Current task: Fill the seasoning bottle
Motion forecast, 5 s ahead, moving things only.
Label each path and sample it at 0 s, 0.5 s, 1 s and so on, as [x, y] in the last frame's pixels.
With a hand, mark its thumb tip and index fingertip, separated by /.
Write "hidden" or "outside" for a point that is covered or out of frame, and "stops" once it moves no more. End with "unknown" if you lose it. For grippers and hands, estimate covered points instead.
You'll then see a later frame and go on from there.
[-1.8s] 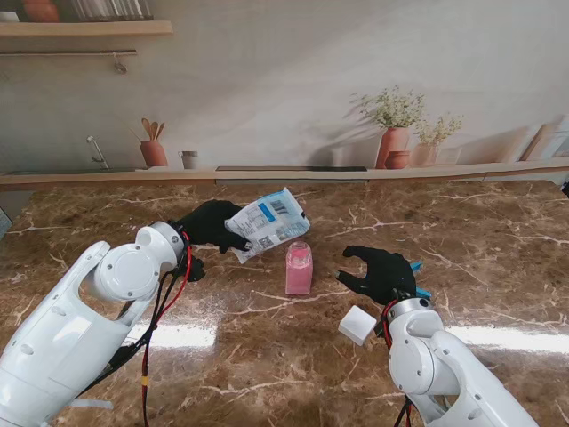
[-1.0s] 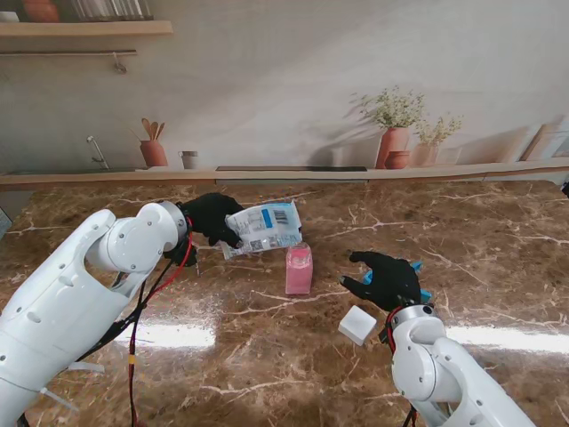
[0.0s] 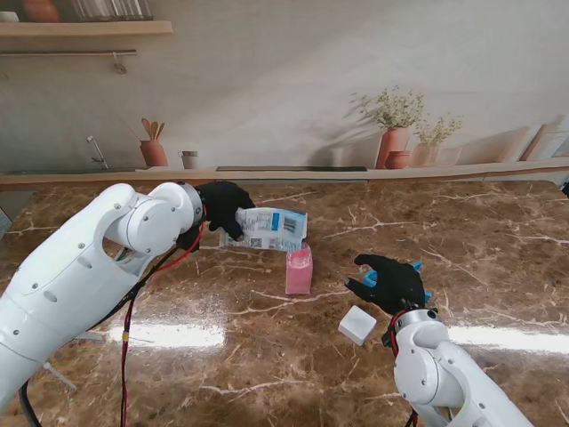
white and blue seasoning bag: [265, 229] [269, 228] [272, 225] [276, 225] [280, 226] [280, 225] [278, 225] [276, 224] [276, 216] [279, 197] [287, 223]
left hand: [240, 238]/[256, 212] [244, 233]/[262, 209] [248, 230]/[268, 206] [253, 230]/[273, 206] [259, 232]/[277, 207] [257, 231]/[276, 207] [258, 233]/[273, 206] [257, 235]/[268, 207] [259, 230]/[264, 201] [276, 222]/[262, 197] [289, 247]/[273, 221]
right hand: [346, 282]/[355, 261] [348, 284]/[357, 263] [350, 285]/[360, 265] [351, 285]/[360, 266] [352, 286]/[361, 267] [353, 286]/[362, 268] [352, 287]/[361, 268] [349, 286]/[357, 267] [343, 282]/[353, 262] [336, 261]/[349, 231] [325, 252]/[328, 227]

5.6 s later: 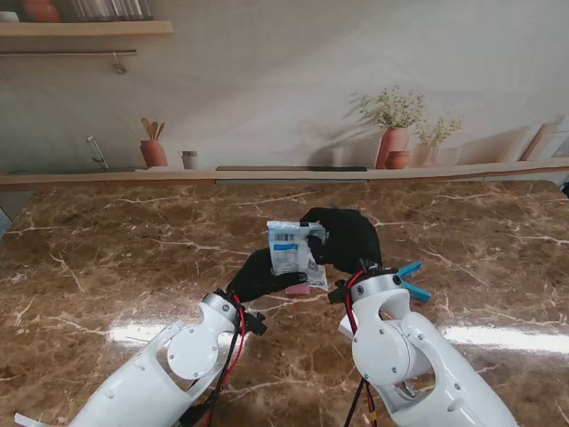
white and blue seasoning bag: [296, 254] [284, 285] [260, 333] [263, 350] [270, 345] [270, 345] [263, 347] stops
left hand: [306, 278]/[287, 252] [281, 284]/[273, 255] [266, 321]/[269, 294] [268, 332]/[272, 310] [272, 322]/[276, 305] [270, 322]/[276, 310] [265, 325]/[274, 313] [265, 326]/[274, 314] [265, 322]/[273, 309] [265, 313]/[270, 298] [267, 322]/[270, 308]
right hand: [311, 240]/[301, 222] [294, 269]/[285, 252] [272, 313]/[265, 292] [282, 327]/[272, 308] [290, 317]/[281, 301] [286, 303]/[289, 290] [275, 328]/[281, 315] [274, 335]/[280, 317] [274, 336]/[278, 315] [275, 333]/[276, 311] [278, 333]/[279, 313]

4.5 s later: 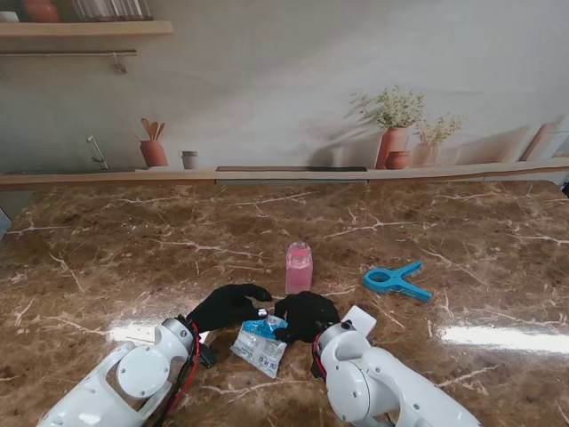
blue plastic clip: [396, 281] [396, 281] [396, 281] [396, 281] [396, 281] [396, 281] [396, 281] [395, 281] [391, 281] [372, 248] [323, 247]
left hand: [265, 313]/[270, 298] [267, 323]/[270, 308] [267, 331]/[268, 316] [267, 333]/[268, 318] [266, 331]/[269, 317] [265, 330]/[270, 315] [261, 325]/[267, 309] [255, 318]/[259, 297] [253, 306]/[254, 282] [260, 280]/[259, 248] [282, 263]/[276, 231]
right hand: [275, 333]/[276, 311] [278, 333]/[279, 313] [280, 334]/[279, 314] [287, 329]/[290, 306] [325, 318]/[331, 285] [374, 309]/[378, 264] [396, 303]/[394, 259] [397, 300]/[395, 262] [392, 294]/[395, 260] [378, 267]/[381, 227] [335, 264]/[331, 222]

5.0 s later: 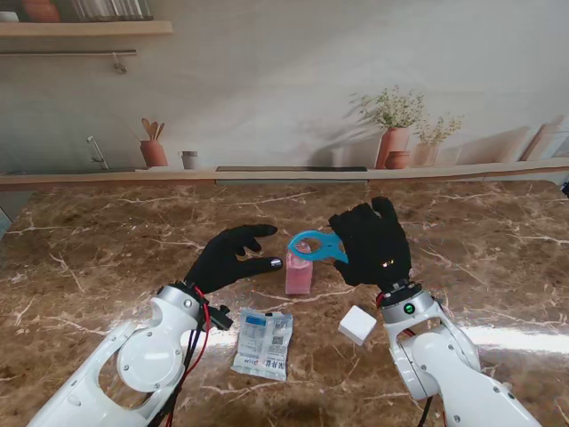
blue plastic clip: [324, 246] [300, 250] [300, 251] [300, 254] [299, 251] [299, 249] [299, 248] [296, 247] [299, 246] stops
left hand: [281, 263]/[276, 230] [294, 258]/[286, 236] [295, 251]/[284, 236] [296, 254]/[284, 239] [293, 252]/[282, 238] [293, 251]/[281, 238] [290, 251]/[278, 238] [284, 250]/[271, 240] [284, 249]/[271, 239] [286, 249]/[274, 239] [290, 251]/[278, 239]
right hand: [336, 264]/[332, 222] [318, 269]/[311, 225] [316, 268]/[308, 218] [321, 273]/[314, 202] [326, 269]/[318, 209] [328, 267]/[319, 215] [324, 266]/[322, 211] [311, 267]/[320, 194] [333, 262]/[325, 200] [334, 262]/[320, 204] [334, 262]/[322, 214]

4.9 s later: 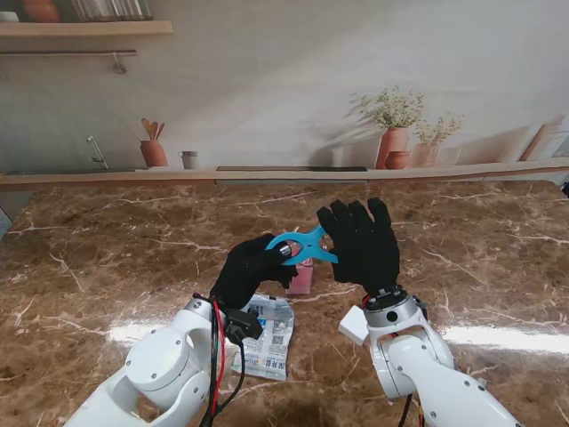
white and blue seasoning bag: [263, 337] [263, 337] [263, 337] [263, 337] [263, 337] [264, 338] [265, 340] [265, 344] [264, 349] stops
blue plastic clip: [302, 246] [305, 248] [315, 249] [317, 259] [316, 264] stops
left hand: [289, 250]/[277, 238] [293, 254]/[279, 240] [265, 231]/[278, 233] [253, 251]/[247, 243] [254, 278]/[251, 267] [263, 291]/[259, 278] [267, 296]/[263, 283] [267, 308]/[263, 295] [265, 324]/[266, 306] [266, 335]/[273, 313] [263, 334]/[275, 314]
right hand: [334, 262]/[321, 213] [335, 263]/[326, 220] [343, 262]/[337, 222] [345, 272]/[338, 233] [342, 277]/[335, 238] stops

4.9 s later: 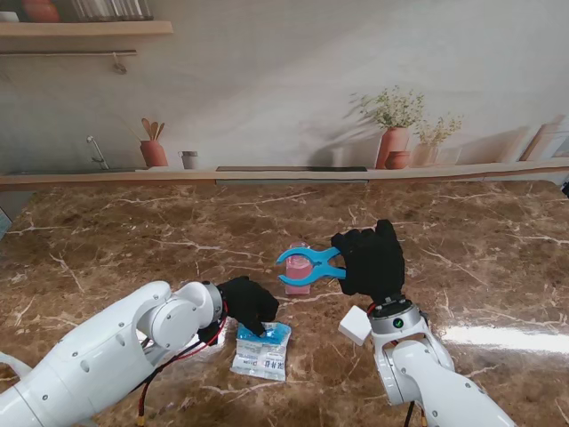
white and blue seasoning bag: [261, 351] [261, 353] [258, 353] [258, 355] [260, 357] [258, 359] [256, 362] [256, 362] [255, 360] stops
blue plastic clip: [315, 265] [314, 282] [318, 302] [307, 314] [303, 322] [296, 332] [293, 337] [290, 338] [287, 329] [292, 324] [292, 324]
left hand: [263, 334]/[276, 313] [264, 335]/[273, 317] [260, 335]/[268, 319] [259, 335]/[268, 319] [261, 335]/[269, 320] [261, 337]/[269, 323] [262, 339]/[269, 325] [261, 341]/[269, 327] [256, 338]/[265, 323] [255, 325]/[257, 303] [269, 286]/[260, 238]
right hand: [341, 278]/[334, 239] [340, 293]/[330, 256] [346, 315]/[333, 278] [337, 329]/[323, 292] [333, 335]/[319, 299] [330, 342]/[315, 305] [327, 352]/[312, 309] [311, 352]/[300, 310] [302, 344]/[302, 298] [312, 329]/[321, 279] [326, 310]/[342, 264]

